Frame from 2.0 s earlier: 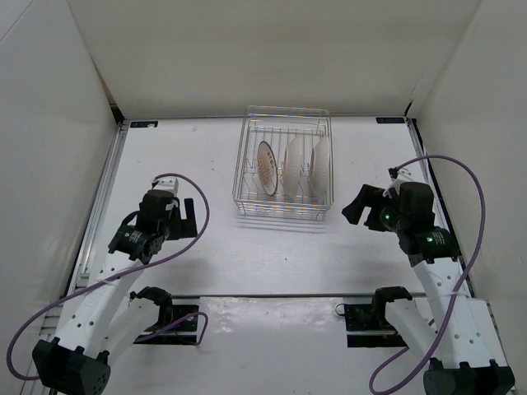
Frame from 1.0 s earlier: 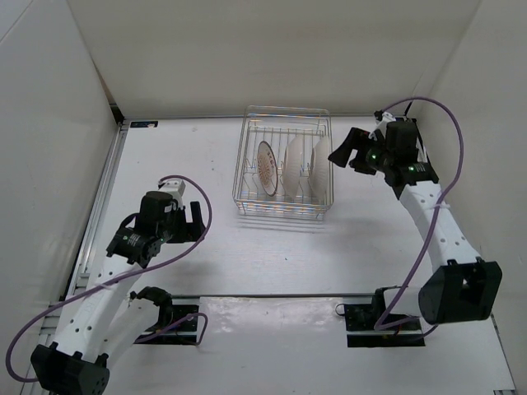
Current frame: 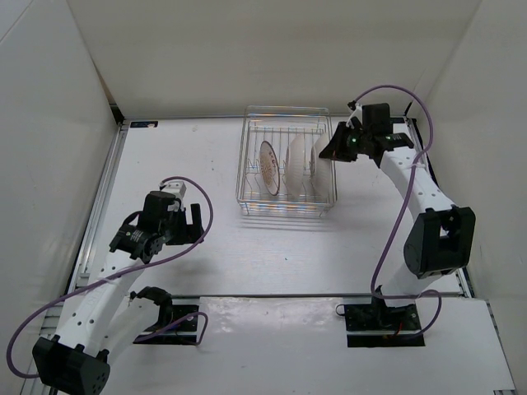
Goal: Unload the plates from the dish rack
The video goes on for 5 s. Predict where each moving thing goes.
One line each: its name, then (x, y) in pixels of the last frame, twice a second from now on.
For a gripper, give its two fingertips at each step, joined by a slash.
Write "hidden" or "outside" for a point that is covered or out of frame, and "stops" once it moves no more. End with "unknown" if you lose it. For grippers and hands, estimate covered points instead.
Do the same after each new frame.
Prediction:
brown-rimmed petal-pattern plate: (321, 165) (324, 164) (327, 165) (330, 168) (331, 160) (343, 139) (360, 185) (361, 250) (358, 242) (350, 239) (336, 243)
robot's right gripper: (322, 154)/(323, 155) (325, 148)/(326, 148) (326, 155)/(327, 156) (334, 152)/(334, 152) (336, 144)/(336, 144) (349, 118)/(349, 118) (362, 175)/(362, 175) (353, 235)/(353, 235) (345, 231)/(345, 231) (331, 239)/(331, 239) (328, 245)/(330, 246)

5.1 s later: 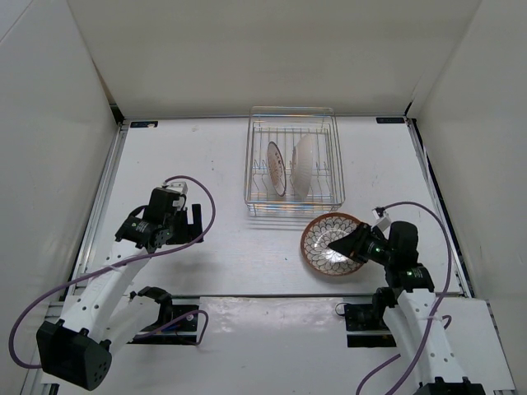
brown-rimmed petal-pattern plate: (334, 244) (339, 252) (343, 256) stops
brown-rimmed petal-pattern plate: (301, 166) (301, 166) (301, 166) (301, 166) (301, 166) (301, 166) (301, 166) (300, 163) (300, 162) (303, 161) (318, 170)
robot's right gripper: (329, 244)/(331, 245) (339, 260)/(339, 260) (334, 261)/(334, 261) (338, 228)/(346, 232) (326, 171)/(338, 176) (311, 150)/(320, 153) (299, 160)/(302, 161) (299, 154)/(299, 154) (299, 153)/(299, 153) (302, 152)/(302, 152) (301, 126)/(301, 126)

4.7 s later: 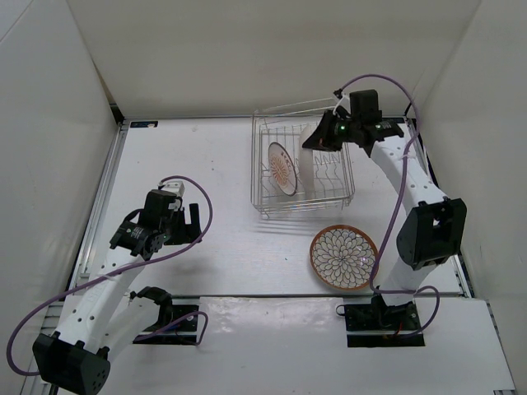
brown-rimmed petal-pattern plate: (344, 258) (344, 258) (344, 258) (344, 258) (349, 258) (354, 258) (359, 259) stops
brown-rimmed petal-pattern plate: (307, 158) (325, 177) (343, 195) (361, 217) (363, 231) (363, 241) (365, 251) (368, 258) stops
robot's right gripper: (304, 144)/(304, 144) (301, 128)/(301, 128) (319, 110)/(319, 110) (351, 200)/(351, 200) (352, 234)/(352, 234) (340, 232)/(340, 232) (334, 239)/(336, 239) (334, 267)/(345, 268) (327, 256)/(340, 256) (287, 173)/(300, 169) (284, 167)/(299, 162)

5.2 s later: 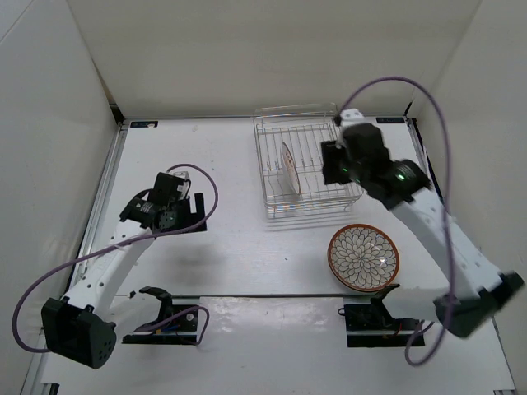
wire dish rack: (306, 161) (306, 161) (306, 161) (306, 160) (298, 158) (291, 159) (291, 162) (296, 168) stops
small orange sunburst plate: (291, 169) (291, 169) (291, 169) (290, 169) (280, 165) (275, 165) (279, 166) (285, 167) (269, 168) (244, 163) (235, 139)
robot's left gripper: (178, 230)/(205, 227) (247, 166)/(273, 167) (267, 162)/(293, 168) (271, 167)/(285, 170) (265, 164)/(273, 165) (264, 165)/(267, 166) (272, 165)/(274, 165) (289, 151)/(290, 152) (281, 125)/(282, 125) (247, 161)/(248, 162) (207, 117)/(208, 118)
robot's right gripper: (324, 170)/(343, 166) (381, 244)/(388, 243) (387, 248)/(392, 248) (388, 249)/(393, 249) (389, 250)/(394, 250) (389, 250)/(394, 250) (388, 250)/(393, 250) stops

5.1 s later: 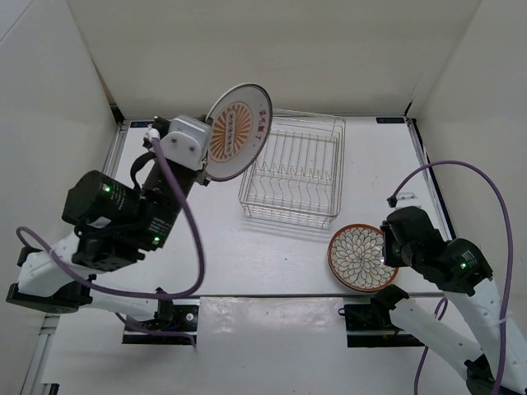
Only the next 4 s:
small orange sunburst plate: (237, 132) (251, 260) (241, 287) (254, 271) (260, 258) stops
robot's left gripper: (214, 116)/(216, 117) (244, 245)/(244, 246) (235, 257)/(236, 258) (237, 250)/(238, 250) (232, 235)/(249, 235) (216, 213)/(243, 213) (174, 234)/(203, 241) (162, 243)/(191, 249) (162, 243)/(191, 249)
robot's right gripper: (384, 251)/(389, 251) (385, 251)/(389, 251) (385, 251)/(389, 251) (386, 251)/(390, 251) (382, 251)/(390, 250) (352, 235)/(382, 235) (319, 200)/(345, 203) (314, 197)/(336, 196) (319, 191)/(343, 186)

